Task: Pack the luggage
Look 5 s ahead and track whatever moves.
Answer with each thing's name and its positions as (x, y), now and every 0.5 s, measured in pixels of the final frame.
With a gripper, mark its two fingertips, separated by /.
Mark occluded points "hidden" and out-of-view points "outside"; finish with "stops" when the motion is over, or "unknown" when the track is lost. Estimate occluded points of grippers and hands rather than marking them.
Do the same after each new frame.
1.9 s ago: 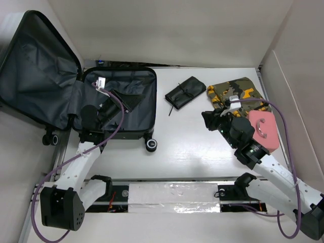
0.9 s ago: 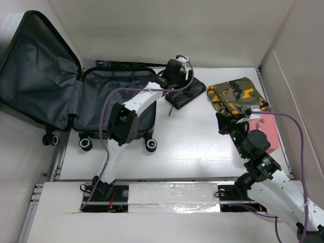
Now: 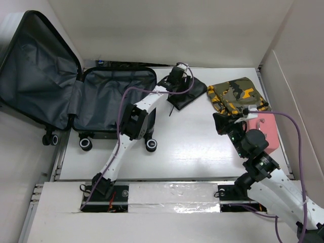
black pouch: (187, 93) (186, 98) (194, 112) (195, 113) (192, 116) (181, 107) (137, 98) (126, 105) (124, 108) stops
robot's left gripper: (176, 88)/(185, 89) (178, 96)/(182, 97) (181, 108)/(193, 110) (190, 107)/(190, 107) (187, 111)/(187, 111) (185, 94)/(185, 94) (123, 83)/(126, 82) (111, 97)/(114, 93) (165, 117)/(168, 118) (164, 128)/(168, 129) (162, 124)/(166, 127)
robot's right gripper: (214, 112)/(215, 112) (214, 112)/(216, 112) (212, 113)/(214, 113) (210, 113)/(212, 113) (211, 113)/(213, 112) (212, 112)/(215, 112) (210, 113)/(212, 112) (208, 114)/(208, 114) (205, 99)/(220, 101) (203, 84)/(216, 86) (209, 87)/(219, 89)

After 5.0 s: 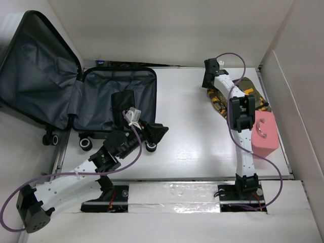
folded camouflage garment: (238, 99) (219, 103) (204, 111) (204, 111) (204, 111) (204, 111) (209, 110) (169, 89) (137, 87) (126, 99) (124, 101)
robot's left gripper: (162, 124)/(166, 127) (158, 122)/(166, 125) (161, 116)/(168, 117) (178, 116)/(178, 116) (179, 113)/(192, 112) (181, 114)/(192, 112) (189, 109)/(189, 109) (171, 77)/(171, 77) (113, 86)/(113, 86) (97, 97)/(103, 94) (137, 79)/(141, 79)
robot's right gripper: (209, 87)/(219, 89) (207, 90)/(207, 90) (181, 119)/(185, 118) (199, 125)/(205, 125) (211, 123)/(217, 123) (209, 125)/(215, 125) (209, 125)/(215, 125) (207, 126)/(212, 125) (209, 127)/(214, 126) (210, 126)/(216, 126) (218, 113)/(222, 113)

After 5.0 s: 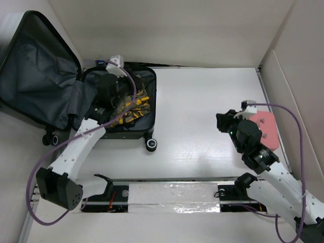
pink case with metal handle: (259, 134) (259, 134) (259, 134) (218, 118) (211, 115) (208, 114) (209, 113) (210, 113) (210, 113) (209, 112) (205, 107)
robot's left gripper: (137, 79)/(141, 79) (164, 121)/(167, 122) (195, 130)/(200, 133) (191, 129)/(197, 132) (194, 110)/(201, 111) (201, 107)/(209, 107) (203, 105)/(209, 104) (203, 105)/(210, 104) (206, 105)/(213, 104) (209, 104)/(214, 103) (214, 100)/(214, 100)
robot's right gripper: (218, 113)/(222, 113) (264, 104)/(276, 117) (269, 115)/(279, 130) (218, 100)/(229, 108) (213, 92)/(225, 97) (234, 104)/(236, 105) (230, 106)/(232, 107) stops

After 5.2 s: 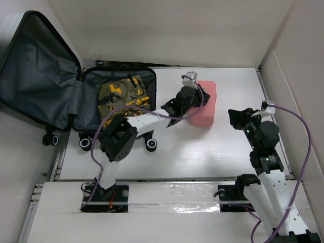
pink case with metal handle: (202, 103) (161, 73) (135, 81) (130, 83) (123, 84) (111, 84) (120, 87) stops
robot's left gripper: (207, 95)/(208, 95) (140, 47)/(141, 47) (133, 71)/(134, 70) (121, 74)/(121, 74) (114, 75)/(114, 75) (107, 68)/(108, 67) (112, 74)/(114, 73) (101, 76)/(112, 68) (71, 90)/(71, 90) (35, 124)/(44, 106) (27, 121)/(37, 109)
robot's right gripper: (229, 109)/(232, 109) (221, 112)/(225, 112) (219, 113)/(223, 113) (218, 113)/(221, 113) (217, 113)/(221, 113) (216, 114)/(220, 114) (216, 114)/(220, 114) (215, 115)/(219, 115) (214, 116)/(214, 116) (211, 118)/(212, 117) (211, 118)/(212, 118)

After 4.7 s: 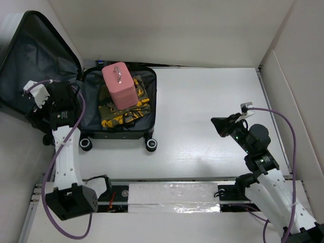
wheeled suitcase with space print: (77, 86) (77, 86) (78, 84) (106, 85) (114, 92) (118, 96) (118, 96) (127, 97) (147, 98) (167, 99) (175, 113)
robot's left gripper: (33, 124)/(43, 109) (26, 118)/(34, 108) (37, 103)/(37, 103) (102, 100)/(114, 101) (148, 120)/(154, 131) (104, 55)/(111, 53) (60, 78)/(64, 74) (73, 95)/(77, 92) (103, 102)/(108, 99) (125, 113)/(130, 110) (141, 139)/(150, 138)
robot's right gripper: (211, 118)/(212, 118) (211, 118)/(212, 118) (207, 120)/(208, 119) (202, 122)/(203, 122) (199, 124)/(200, 124) (194, 123)/(194, 123) (189, 123)/(189, 123) (190, 119)/(191, 119) (208, 102)/(211, 102) (209, 84)/(213, 85) (205, 72)/(214, 73)

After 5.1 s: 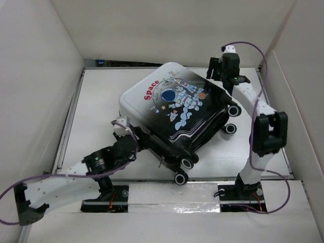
wheeled suitcase with space print: (176, 116) (176, 116) (176, 116) (176, 114) (176, 108) (176, 102) (176, 102) (176, 102) (176, 102) (173, 102) (165, 105)
robot's left gripper: (137, 136)/(147, 134) (137, 93)/(144, 90) (134, 53)/(141, 50) (123, 97)/(128, 93) (116, 116)/(121, 113) (133, 126)/(140, 123) (119, 104)/(129, 97) (109, 96)/(114, 89) (127, 73)/(134, 67) (123, 98)/(130, 92) (110, 97)/(119, 87)
robot's right gripper: (207, 72)/(218, 72) (227, 82)/(227, 82) (222, 129)/(222, 129) (213, 129)/(213, 129) (203, 93)/(203, 93) (185, 67)/(197, 67) (207, 89)/(207, 89) (207, 124)/(207, 124) (217, 122)/(218, 122) (211, 122)/(212, 122) (207, 112)/(210, 112)

